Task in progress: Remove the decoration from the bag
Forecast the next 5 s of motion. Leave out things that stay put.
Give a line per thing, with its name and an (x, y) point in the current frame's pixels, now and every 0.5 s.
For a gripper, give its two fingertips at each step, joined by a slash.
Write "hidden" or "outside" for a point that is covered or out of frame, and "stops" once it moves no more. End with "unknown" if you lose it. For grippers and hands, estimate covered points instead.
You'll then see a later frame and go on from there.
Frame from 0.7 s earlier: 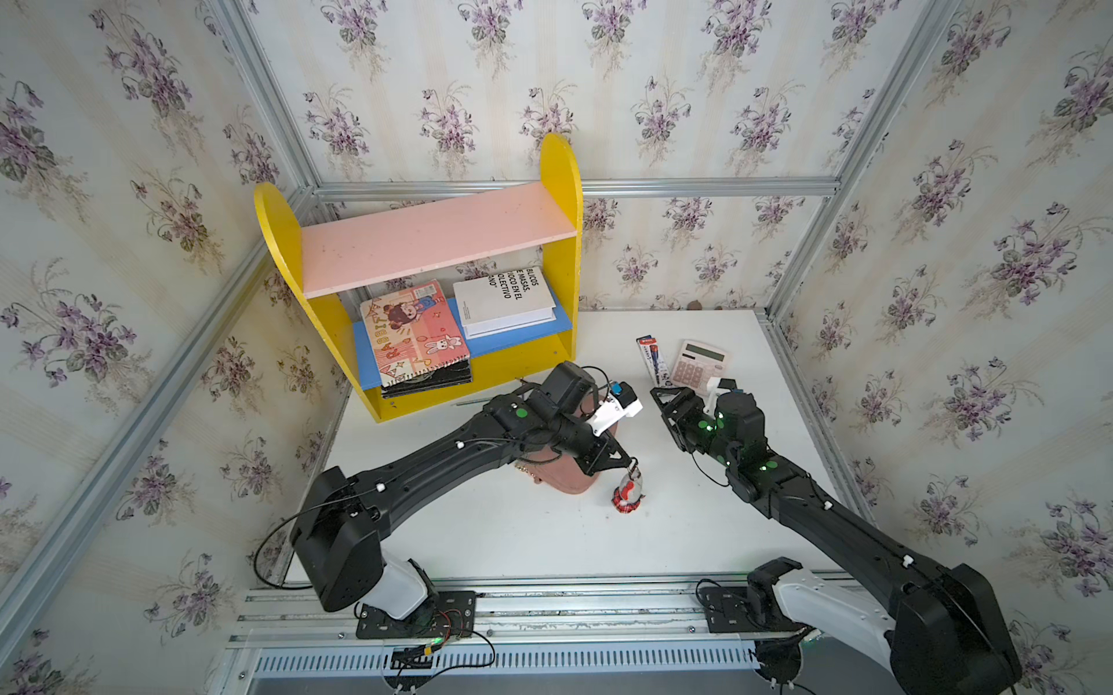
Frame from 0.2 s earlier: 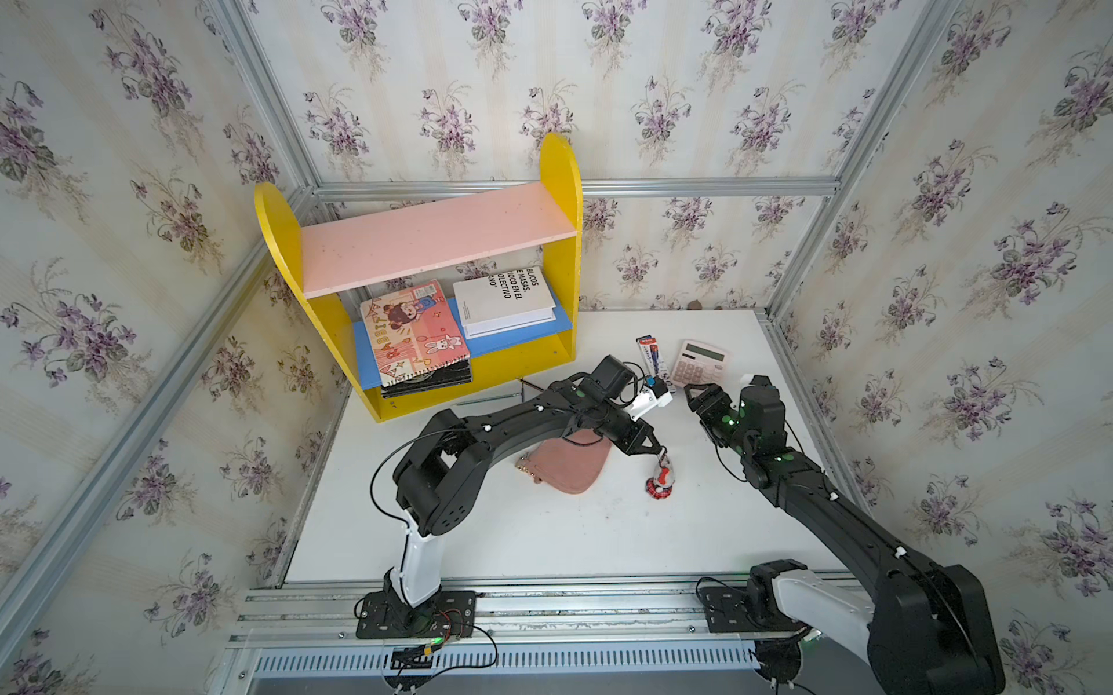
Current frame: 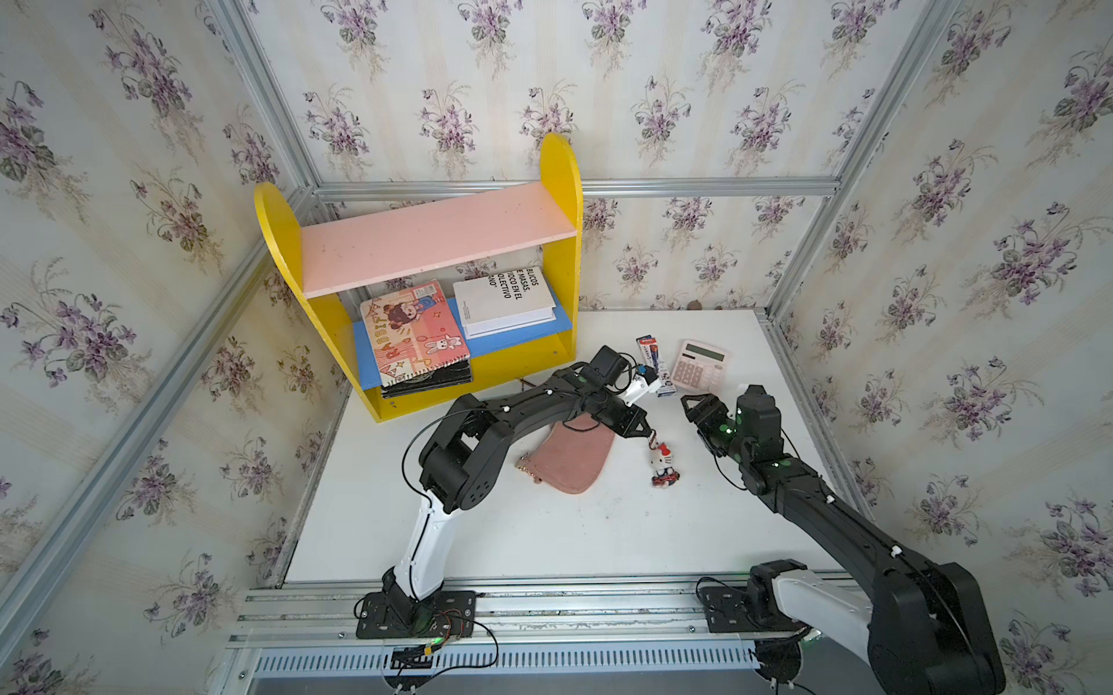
pink bag: (570, 445) (570, 445) (570, 445) (569, 446) (552, 459) stops
robot's left gripper: (650, 433)/(650, 433) (635, 412)/(641, 415) (608, 406)/(619, 411) (539, 422)/(553, 426) (525, 428)/(539, 431) (497, 425)/(513, 427) (461, 405)/(484, 405) (391, 433)/(413, 425) (411, 415)/(444, 410) (407, 405)/(445, 400) (411, 403)/(449, 398)
robot's right gripper: (684, 398)/(698, 419) (680, 405)/(693, 425) (629, 418)/(643, 427) (601, 443)/(611, 451) (585, 471)/(587, 473) (586, 438)/(607, 451) (641, 399)/(678, 397) (728, 409)/(773, 424) (716, 408)/(762, 416) (721, 392)/(765, 402) (719, 393)/(763, 402)

